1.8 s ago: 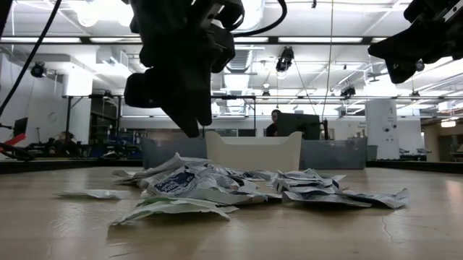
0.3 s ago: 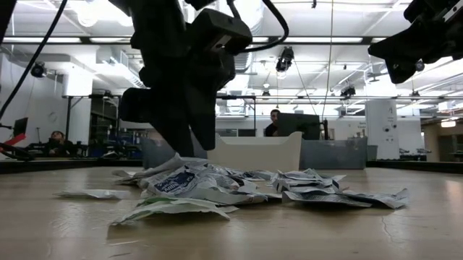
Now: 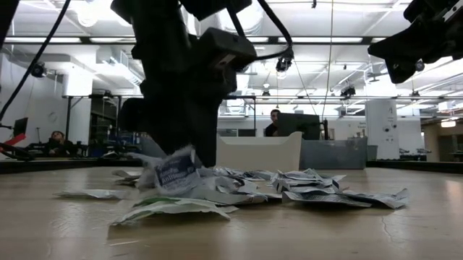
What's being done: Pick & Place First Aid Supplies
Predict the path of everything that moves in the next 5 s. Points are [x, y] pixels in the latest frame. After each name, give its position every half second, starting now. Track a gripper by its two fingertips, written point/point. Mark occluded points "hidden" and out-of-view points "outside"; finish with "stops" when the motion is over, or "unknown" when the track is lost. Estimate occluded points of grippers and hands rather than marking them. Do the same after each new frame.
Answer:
large white gauze packet: [163, 165] [145, 165] [143, 165] [145, 165] [160, 153] [174, 125] [193, 91] [209, 70] [222, 70] [236, 81] [248, 96]
blue and white alcohol antiseptic packet: [176, 172] [139, 173] [135, 172] [135, 175] [134, 181] stops
white wrapped bandage: [93, 194] [64, 196] [59, 195] [56, 195] stops
small white wrapped bandage: [168, 192] [153, 190] stops
robot's left gripper: [197, 171]/[216, 161] [173, 175]/[187, 172] [171, 175]/[182, 173] [176, 173]/[180, 173] [193, 144]/[193, 144] [208, 109]/[208, 109] [226, 71]/[226, 71] [226, 53]/[226, 53] [231, 61]/[231, 61] [247, 75]/[247, 75] [256, 90]/[256, 90]

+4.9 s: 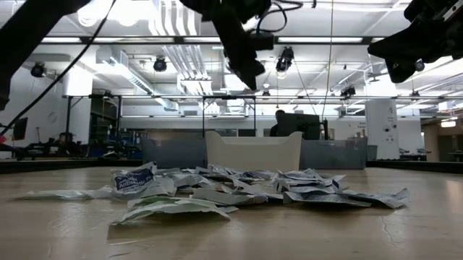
large white gauze packet: [247, 91] [254, 117] [259, 137] hidden hidden hidden hidden hidden hidden hidden hidden
robot's left gripper: [254, 86]/[254, 86] [266, 106]/[266, 106] [262, 130]/[262, 130] [262, 130]/[266, 131] [258, 72]/[262, 71] [234, 36]/[238, 31] [177, 35]/[182, 26] [98, 97]/[98, 89] [73, 140]/[69, 137] [68, 155]/[54, 153] [55, 186]/[37, 192]

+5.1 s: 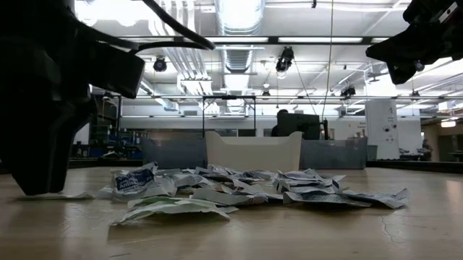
white wrapped bandage: [54, 196] [59, 194] [54, 186] [34, 169] [169, 90] [238, 70] [207, 107] [176, 137] [176, 147] hidden hidden
robot's left gripper: [53, 192]/[36, 198] [52, 197]/[43, 202] [46, 199]/[46, 199] outside [201, 44]/[201, 44] [242, 62]/[242, 62] [196, 104]/[196, 104] [173, 132]/[173, 132] [179, 143]/[179, 143] [182, 117]/[183, 118] [192, 65]/[191, 62]

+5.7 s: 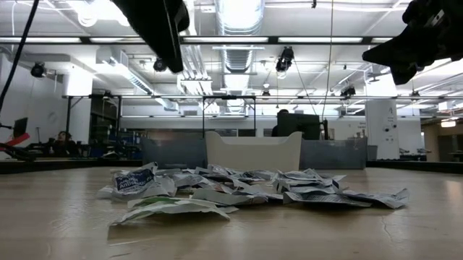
blue and white alcohol antiseptic packet: [134, 181] [134, 181] [134, 181] [142, 179] [147, 177] [148, 176] [148, 176] [149, 176] stops
robot's left gripper: [183, 64]/[177, 53] [175, 128]/[149, 117] [170, 159]/[142, 157] [154, 183]/[125, 187] [151, 180]/[131, 178] [139, 180]/[126, 174] [153, 167]/[161, 155] [147, 173]/[173, 161] [139, 193]/[164, 186] [132, 209]/[155, 204] [125, 243]/[138, 245]
robot's right gripper: [363, 58]/[363, 59] [364, 62]/[364, 63] [364, 63]/[364, 63] [364, 64]/[364, 64] [364, 65]/[364, 65] [364, 65]/[364, 65] [364, 65]/[364, 65] [364, 65]/[364, 65] [364, 65]/[364, 66] [364, 65]/[364, 66] [366, 70]/[365, 70]

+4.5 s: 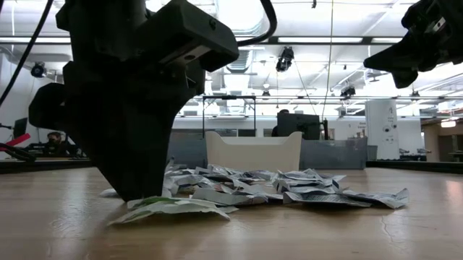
small white wrapped bandage: [153, 194] [154, 194] [150, 193] [150, 182] [150, 170] [169, 100] [205, 33] [188, 36] [186, 78] [183, 121] [185, 150]
green and white wrapped bandage: [169, 211] [166, 209] [148, 208] [129, 212] [111, 215] stops
pale wrapped bandage strip: [184, 204] [178, 203] [163, 201] [155, 203] [146, 204] stops
robot's left gripper: [132, 209]/[155, 204] [125, 243]/[138, 245] [124, 242]/[125, 242] [139, 188]/[139, 188] [151, 141]/[151, 141] [180, 82]/[180, 82] [200, 26]/[200, 26] [181, 27]/[181, 27] [172, 58]/[172, 58] [178, 108]/[178, 108] [183, 147]/[183, 147]

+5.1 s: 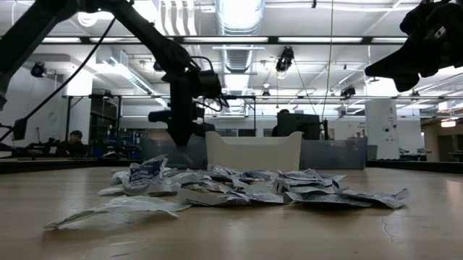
green and white wrapped bandage: [111, 215] [111, 215] [111, 215] [111, 215] [111, 215] [111, 215] [111, 215] [111, 215] [118, 159] [127, 98] [142, 42]
robot's left gripper: [183, 149]/[183, 149] [182, 147]/[185, 148] [194, 102]/[200, 99] [190, 32]/[189, 18] [143, 52]/[140, 24] [139, 127]/[133, 87] [144, 153]/[147, 127] [130, 171]/[131, 153] [90, 221]/[88, 219] [85, 211]/[85, 211] [181, 20]/[181, 20]

